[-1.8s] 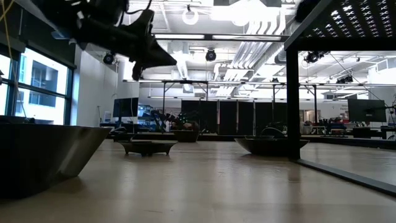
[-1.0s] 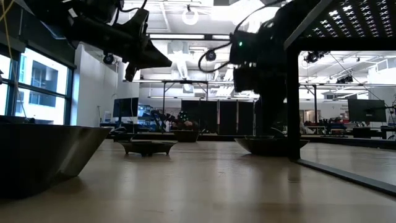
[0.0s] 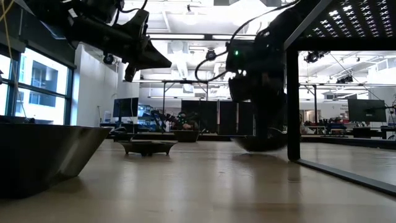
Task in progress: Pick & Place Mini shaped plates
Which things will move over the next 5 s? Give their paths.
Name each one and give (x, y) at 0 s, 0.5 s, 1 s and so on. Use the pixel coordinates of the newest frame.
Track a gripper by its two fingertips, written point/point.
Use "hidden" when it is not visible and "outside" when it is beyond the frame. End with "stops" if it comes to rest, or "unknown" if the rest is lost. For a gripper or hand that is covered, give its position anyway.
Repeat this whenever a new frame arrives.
robot's left gripper: (171, 65)/(171, 65) (164, 61)/(164, 61) (164, 60)/(164, 60) (162, 64)/(162, 64) (162, 64)/(162, 64) (159, 67)/(159, 67) (134, 82)/(134, 82) (73, 112)/(74, 109) (38, 123)/(37, 118) (26, 137)/(26, 135) (99, 76)/(99, 76)
robot's right gripper: (258, 137)/(258, 137) (254, 52)/(254, 52) outside outside outside outside outside (215, 35)/(215, 35) (216, 35)/(216, 35) (216, 35)/(216, 35) (226, 24)/(226, 24)

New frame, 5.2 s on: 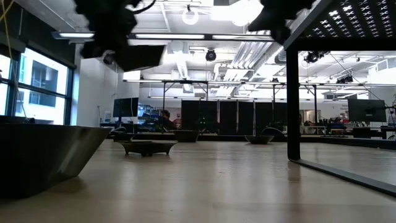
square dark dish: (139, 57) (194, 51) (218, 46) (223, 38) hidden hidden hidden hidden hidden hidden hidden
robot's left gripper: (133, 62)/(133, 62) (196, 62)/(196, 62) (208, 50)/(208, 50) (205, 47)/(208, 44) (200, 16)/(201, 16) (195, 37)/(196, 37) (193, 42)/(194, 41) (193, 42)/(193, 42) (193, 43)/(193, 43) (181, 60)/(181, 60) (166, 77)/(166, 77)
robot's right gripper: (247, 29)/(247, 30) (244, 28)/(247, 36) (232, 37)/(234, 41) (237, 43)/(237, 43) (271, 17)/(271, 17) outside outside outside outside outside outside

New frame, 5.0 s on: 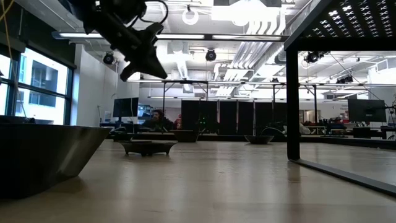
small rounded dark dish: (259, 139) (259, 139) (259, 139) (259, 138) (259, 138) (265, 97) (279, 45) hidden hidden hidden hidden
robot's left gripper: (166, 77)/(166, 77) (158, 74)/(158, 74) (156, 81)/(156, 81) stops
robot's right gripper: outside (280, 25)/(280, 25) (275, 107)/(278, 109) (271, 129)/(281, 134) (271, 137)/(272, 139) (269, 108)/(269, 108) (298, 39)/(298, 39) outside outside outside outside

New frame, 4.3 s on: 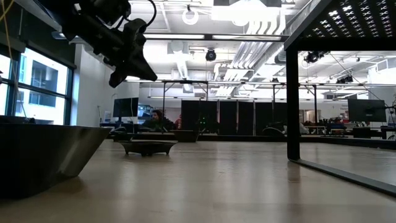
footed flared dark dish: (147, 147) (147, 147) (147, 147) (147, 147) (147, 147) (147, 147) (150, 138) (178, 92) (204, 53) (214, 42) (222, 36)
robot's left gripper: (156, 79)/(156, 79) (156, 79)/(156, 79) (156, 77)/(156, 77) (138, 83)/(138, 83) (133, 107)/(134, 104) (145, 137)/(150, 132) (139, 149)/(140, 148) (166, 100)/(166, 100) (199, 52)/(199, 52) (207, 42)/(207, 42) (207, 41)/(208, 40)
robot's right gripper: outside outside outside outside (239, 25)/(239, 25) (241, 22)/(241, 22) (241, 22)/(241, 22) (248, 25)/(248, 25) (237, 35)/(240, 42) (226, 37)/(229, 44) (227, 41)/(227, 41)

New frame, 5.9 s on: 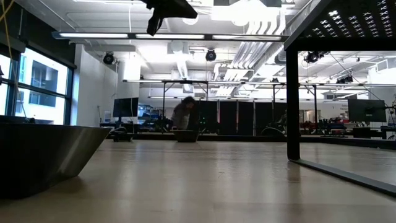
robot's left gripper: (197, 18)/(197, 18) (193, 25)/(193, 24) (190, 29)/(190, 28) (189, 30)/(189, 29) (189, 31)/(189, 30) (189, 31)/(189, 30) (178, 44)/(178, 43) (154, 77)/(154, 77) (153, 106)/(154, 105) (164, 121)/(172, 118) (169, 136)/(176, 132)
robot's right gripper: outside outside outside outside outside outside outside (320, 13)/(319, 14) (273, 30)/(273, 31) (265, 28)/(265, 28) (264, 29)/(264, 29)

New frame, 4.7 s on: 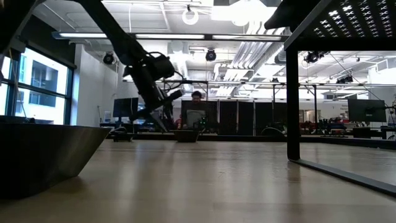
square dark dish: (186, 136) (186, 135) (190, 113) (203, 85) (217, 66) (223, 50) (225, 46) hidden hidden hidden hidden
robot's left gripper: (166, 130)/(174, 127) (171, 135)/(174, 133) (174, 116)/(175, 116) (189, 84)/(189, 84) (199, 72)/(199, 72) (206, 54)/(206, 54) (207, 53)/(208, 52) (198, 32)/(204, 22) (200, 27)/(200, 26) (198, 37)/(198, 37) (198, 37)/(198, 37)
robot's right gripper: (265, 28)/(265, 28) (264, 29)/(264, 29) (264, 28)/(264, 29) (259, 18)/(259, 19) (249, 19)/(252, 26) (234, 41)/(237, 45) (235, 45)/(235, 46) (249, 35)/(249, 35) (289, 11)/(289, 11) outside outside

